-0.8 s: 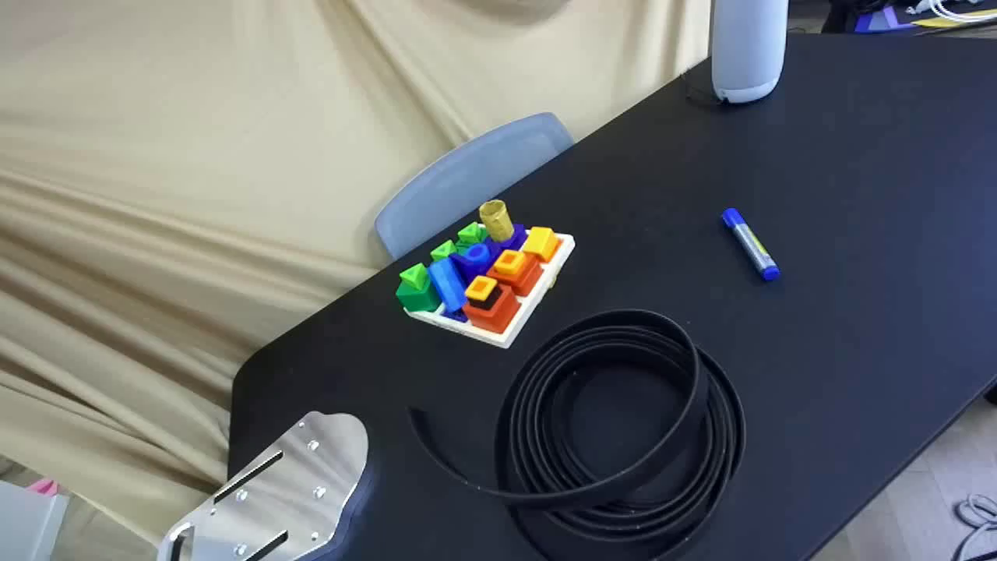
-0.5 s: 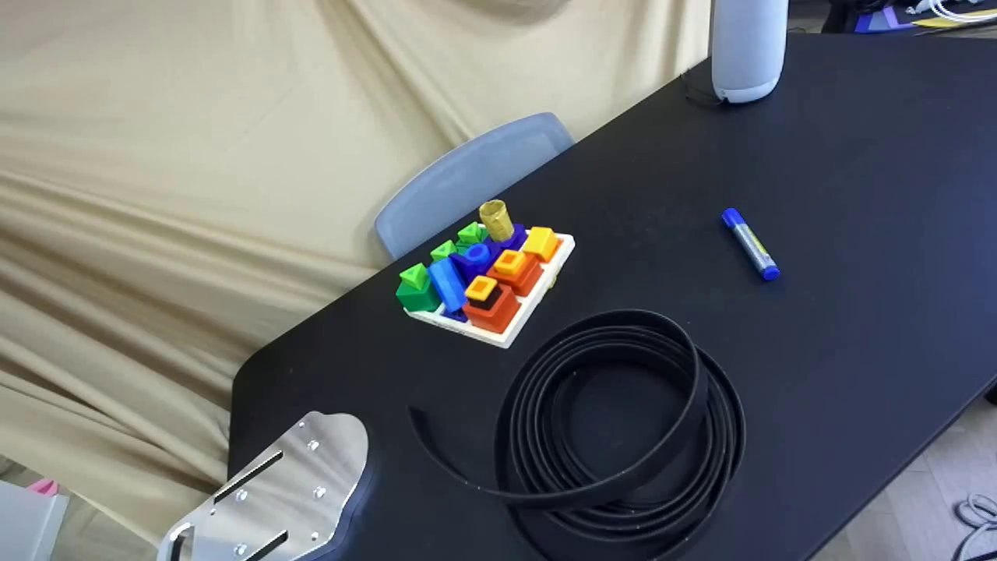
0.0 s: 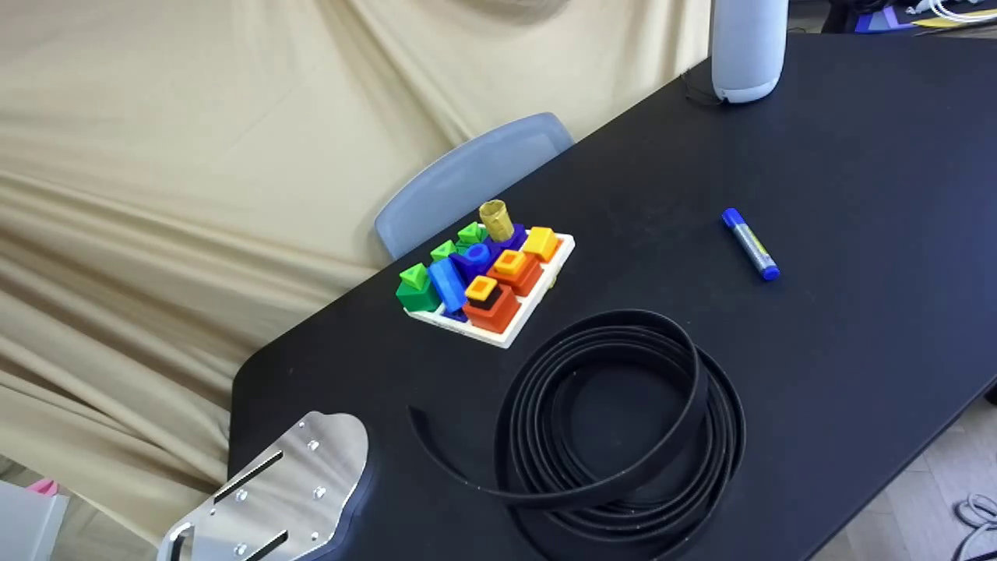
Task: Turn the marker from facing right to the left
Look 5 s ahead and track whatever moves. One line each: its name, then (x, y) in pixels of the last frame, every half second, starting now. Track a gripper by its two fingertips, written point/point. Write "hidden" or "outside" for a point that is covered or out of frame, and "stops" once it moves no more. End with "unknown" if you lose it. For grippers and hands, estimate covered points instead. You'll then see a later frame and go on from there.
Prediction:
black robot gripper: outside outside outside (734, 153)/(829, 131) (740, 167)/(834, 149) (749, 214)/(839, 199) (747, 227)/(811, 216) (746, 240)/(783, 233) (746, 250)/(766, 243) (748, 254)/(764, 244) (752, 256)/(760, 242)

